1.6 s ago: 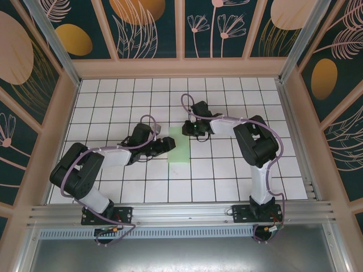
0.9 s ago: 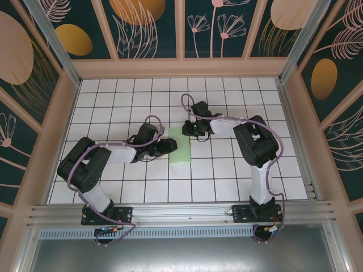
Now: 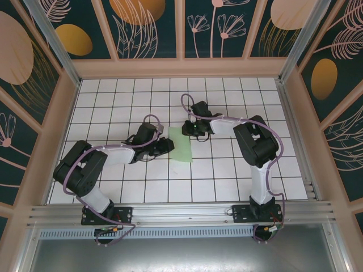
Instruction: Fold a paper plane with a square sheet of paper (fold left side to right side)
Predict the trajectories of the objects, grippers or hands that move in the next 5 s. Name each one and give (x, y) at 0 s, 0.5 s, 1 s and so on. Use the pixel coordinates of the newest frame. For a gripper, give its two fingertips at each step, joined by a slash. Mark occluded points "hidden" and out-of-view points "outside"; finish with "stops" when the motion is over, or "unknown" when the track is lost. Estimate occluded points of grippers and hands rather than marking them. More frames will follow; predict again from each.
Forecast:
robot's left gripper: (171, 148)/(174, 146) (172, 150)/(172, 150) (173, 150)/(174, 150) (174, 150)/(174, 150) (174, 150)/(174, 150) (171, 153)/(174, 150) (168, 133)/(172, 131) (185, 132)/(187, 132) (186, 136)/(187, 136) stops
robot's right gripper: (184, 132)/(186, 132) (187, 129)/(196, 128) (180, 160)/(193, 149) (174, 169)/(186, 155) (175, 160)/(180, 155) (177, 157)/(177, 156) (179, 157)/(179, 157) (179, 157)/(179, 156) (183, 154)/(184, 153) (188, 153)/(188, 152) (189, 152)/(189, 151)

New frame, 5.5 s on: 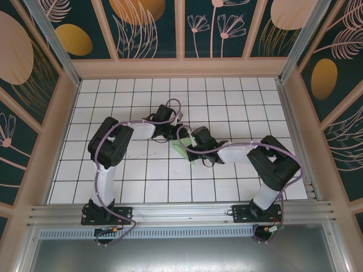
robot's left gripper: (186, 136)/(187, 136) (186, 136)/(188, 136) (180, 125)/(183, 124) (178, 141)/(180, 141) (182, 146)/(183, 146) (180, 149)/(181, 148) stops
robot's right gripper: (189, 150)/(189, 150) (189, 151)/(189, 151) (189, 151)/(189, 151) (188, 151)/(189, 151) (188, 151)/(188, 151) (187, 151)/(188, 151) (188, 142)/(196, 140) (184, 156)/(187, 156) (185, 159)/(188, 159) (187, 160)/(189, 160) (191, 162)/(192, 162)

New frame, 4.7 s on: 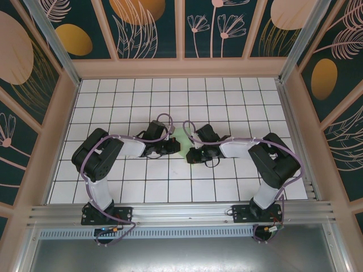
robot's left gripper: (180, 149)/(180, 148) (180, 149)/(180, 149) (180, 149)/(180, 148) (178, 148)/(179, 148) (185, 150)/(186, 150) (185, 155)/(186, 155) (185, 154)/(185, 154) (175, 147)/(176, 147) (170, 144)/(171, 144) (159, 135)/(164, 134) (167, 148)/(173, 145)
robot's right gripper: (188, 161)/(189, 160) (194, 164)/(195, 164) (190, 157)/(190, 157) (190, 160)/(191, 160) (191, 160)/(191, 160) (191, 160)/(191, 160) (191, 161)/(191, 161) (191, 161)/(191, 161) (191, 161)/(192, 161) (192, 158)/(196, 158) (192, 141)/(202, 140)

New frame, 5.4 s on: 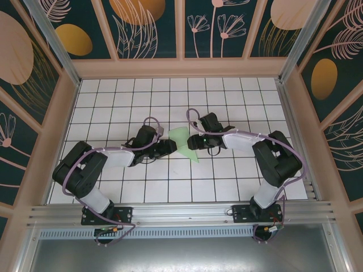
robot's left gripper: (170, 150)/(177, 147) (171, 151)/(178, 148) (176, 147)/(180, 145) (177, 144)/(180, 143) (178, 143)/(181, 142) (178, 142)/(181, 141) (174, 141)/(181, 138) (163, 138)/(171, 133) (170, 146)/(175, 143) (176, 146)/(181, 143) (177, 145)/(182, 142)
robot's right gripper: (190, 145)/(198, 143) (192, 142)/(198, 141) (193, 142)/(199, 141) (192, 142)/(202, 139) (187, 157)/(197, 152) (186, 154)/(194, 150) (188, 153)/(191, 152) (187, 155)/(188, 155) stops

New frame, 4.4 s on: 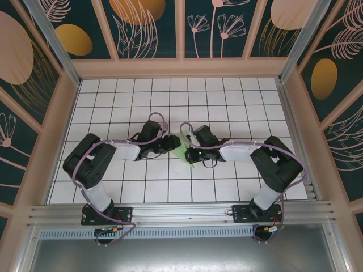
robot's right gripper: (187, 157)/(187, 156) (186, 157)/(187, 157) (186, 157)/(188, 156) (184, 155)/(189, 155) (187, 148)/(193, 148) (186, 148)/(188, 148) (188, 149)/(189, 149) (190, 149)/(190, 149) (190, 150)/(191, 150) (190, 150)/(191, 150) (186, 148)/(190, 148)

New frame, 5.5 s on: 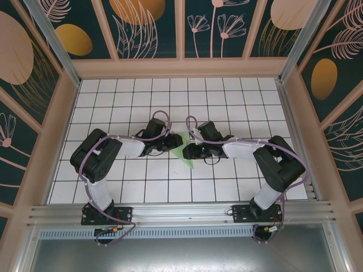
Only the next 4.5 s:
robot's right gripper: (184, 155)/(189, 154) (183, 153)/(187, 153) (183, 152)/(184, 152) (182, 151)/(187, 151) (182, 152)/(185, 152) (183, 152)/(183, 152) (182, 152)/(186, 151) (186, 145)/(191, 146) (186, 147)/(188, 147) (189, 147)/(189, 147)

